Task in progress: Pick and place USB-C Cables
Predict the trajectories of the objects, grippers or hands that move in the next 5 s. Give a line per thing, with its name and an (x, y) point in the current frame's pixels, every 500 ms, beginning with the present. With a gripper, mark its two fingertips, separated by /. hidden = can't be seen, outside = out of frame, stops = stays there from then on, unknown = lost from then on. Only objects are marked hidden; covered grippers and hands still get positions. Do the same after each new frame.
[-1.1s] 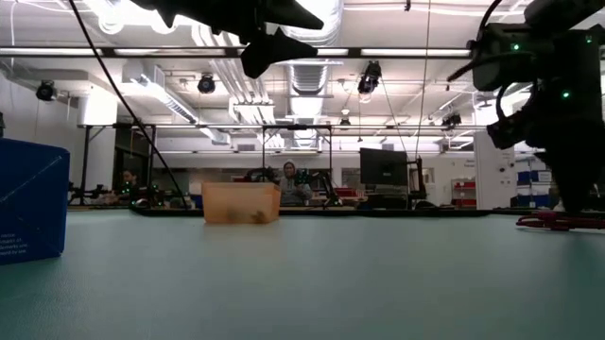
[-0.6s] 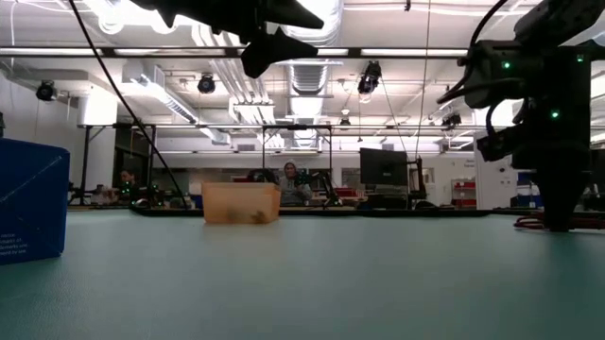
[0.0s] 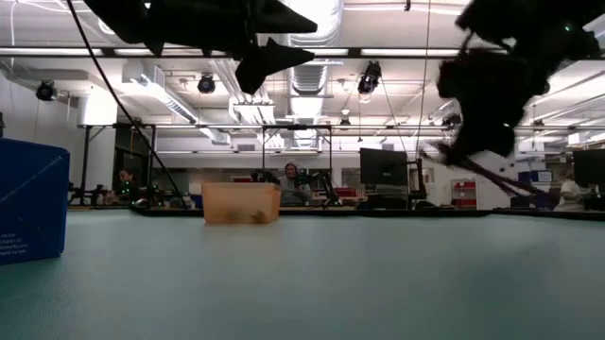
coiled red USB-C cable: (489, 176) (365, 70) (306, 76) (270, 128) (255, 167) (247, 185) (248, 193) (247, 197) (246, 205) (245, 213) (245, 214)
robot's left gripper: (313, 55)/(315, 31) (315, 45)/(315, 18) outside outside outside outside (217, 1)/outside outside outside outside (214, 3)/outside
robot's right gripper: (437, 157)/(437, 159) (350, 21)/(350, 24) (303, 33)/(304, 35) (264, 95)/(265, 97) (250, 138)/(251, 139) (246, 153)/(247, 154) (250, 161)/(252, 162) (251, 162)/(252, 163) (252, 163)/(257, 167) (251, 159)/(260, 166) (242, 81)/(248, 86)

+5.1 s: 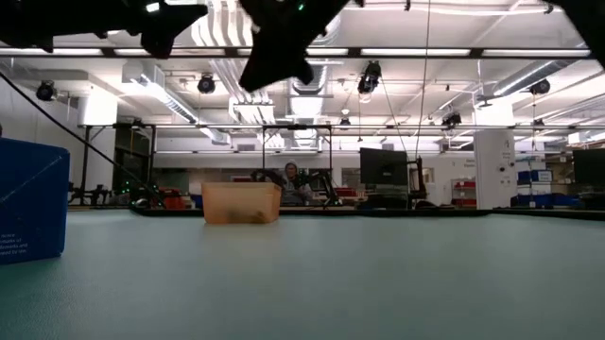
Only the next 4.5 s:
robot's left gripper: (209, 6)/outside (173, 34)/(168, 28) (152, 43)/(152, 43) (144, 55)/(143, 55) (145, 69)/(145, 69) (140, 66)/(140, 66) (141, 74)/(141, 74) stops
robot's right gripper: (241, 64)/(245, 68) (314, 31)/(315, 33) (406, 43)/(405, 44) (440, 62)/(439, 63) (464, 63)/(463, 63) (475, 59)/(475, 59) (483, 50)/(483, 50) (478, 58)/(478, 58) stops

